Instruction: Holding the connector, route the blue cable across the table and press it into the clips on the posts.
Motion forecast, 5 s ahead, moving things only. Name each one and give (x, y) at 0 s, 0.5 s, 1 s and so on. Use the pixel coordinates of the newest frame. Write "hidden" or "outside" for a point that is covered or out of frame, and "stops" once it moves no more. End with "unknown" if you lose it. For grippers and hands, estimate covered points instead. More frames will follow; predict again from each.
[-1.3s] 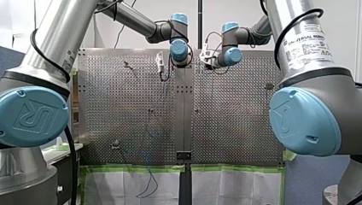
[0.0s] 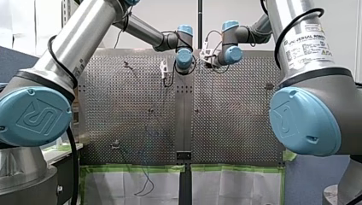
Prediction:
robot's left gripper: (184, 70) (183, 71) (182, 80) (182, 88) (185, 102) (187, 105) (189, 114) (191, 114) (188, 112) stops
robot's right gripper: (207, 64) (206, 64) (206, 71) (207, 83) (208, 92) (210, 102) (213, 107) (216, 108) (219, 106) (223, 106) (228, 105)

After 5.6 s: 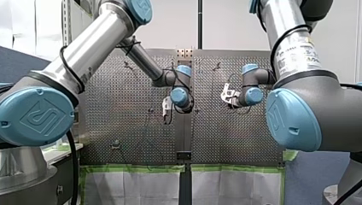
thin blue cable with connector: (157, 123) (158, 122) (159, 122) (161, 121) (161, 121) (162, 121) (162, 120) (163, 119) (163, 118) (164, 116) (166, 113)
robot's left gripper: (189, 107) (196, 103) (209, 105) (214, 112) (216, 113) (214, 103) (213, 110) (215, 107) (213, 102) (211, 86) (210, 75)
robot's right gripper: (230, 104) (230, 102) (232, 99) (233, 97) (233, 97) (233, 97) (234, 97) (234, 96) (233, 86) (232, 72) (232, 66)

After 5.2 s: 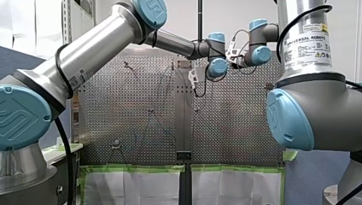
robot's left gripper: (209, 73) (207, 72) (201, 74) (203, 74) (206, 75) (208, 73) (213, 75) (211, 67) (210, 56) (203, 45) (199, 41)
robot's right gripper: (233, 64) (235, 62) (239, 63) (242, 63) (242, 63) (242, 63) (241, 64) (240, 64) stops

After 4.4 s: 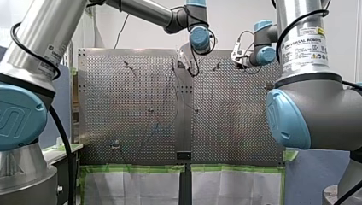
robot's left gripper: (205, 47) (199, 39) (198, 49) (196, 58) (194, 67) (190, 75) (185, 83) (179, 90) (172, 97) (164, 107) (162, 109)

